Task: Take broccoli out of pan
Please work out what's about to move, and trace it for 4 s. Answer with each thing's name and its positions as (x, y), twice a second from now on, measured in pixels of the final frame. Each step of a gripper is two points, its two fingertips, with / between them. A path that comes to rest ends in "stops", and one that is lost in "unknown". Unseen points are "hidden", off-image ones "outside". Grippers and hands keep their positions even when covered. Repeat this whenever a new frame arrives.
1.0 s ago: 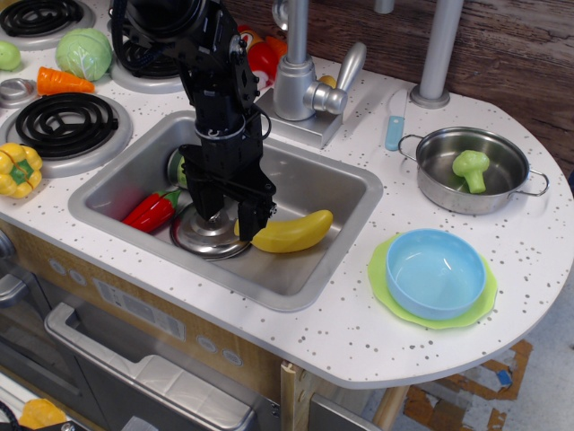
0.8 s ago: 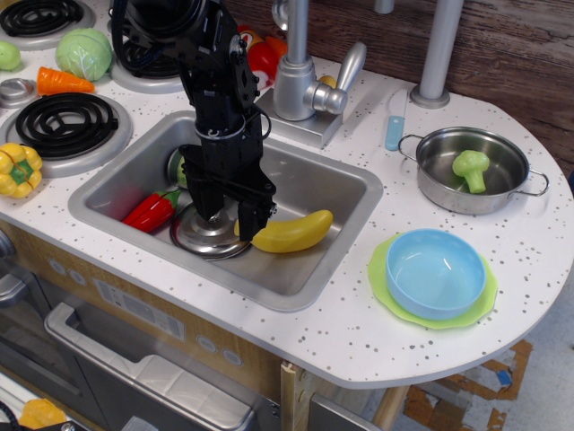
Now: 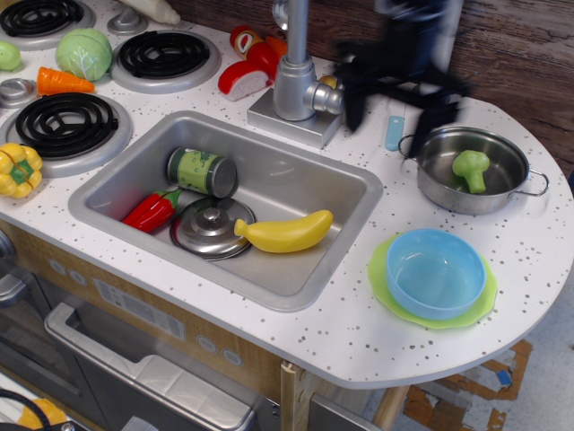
green toy broccoli: (472, 169) (472, 169) (472, 169) (472, 169) (471, 169) (462, 118) (411, 141) (393, 194) (382, 228)
black robot gripper: (353, 130)/(413, 156) (420, 139)/(477, 160) (448, 148)/(501, 167) (447, 161)/(500, 178) (450, 169)/(491, 182) (437, 123)/(478, 139) (387, 145)/(428, 163) (373, 193)/(419, 209) (369, 214)/(422, 231)

